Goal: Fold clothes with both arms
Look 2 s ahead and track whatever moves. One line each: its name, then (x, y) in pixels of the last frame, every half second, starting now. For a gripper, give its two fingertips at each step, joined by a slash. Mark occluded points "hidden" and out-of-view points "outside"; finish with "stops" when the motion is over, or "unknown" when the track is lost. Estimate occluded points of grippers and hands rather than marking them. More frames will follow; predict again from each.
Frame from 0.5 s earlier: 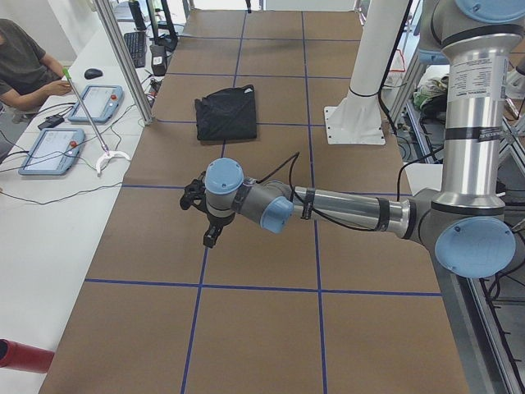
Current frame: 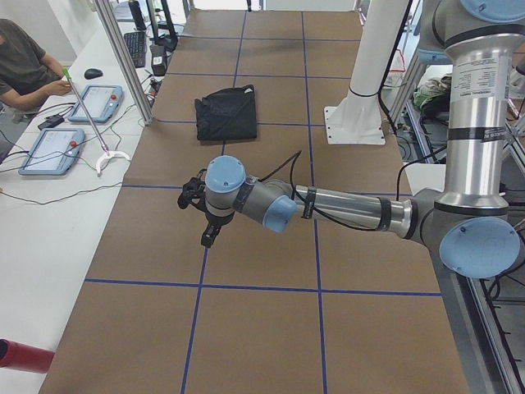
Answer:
robot's right gripper: (252, 12)/(251, 4) (258, 12)/(257, 4) (263, 13)/(262, 6) stops

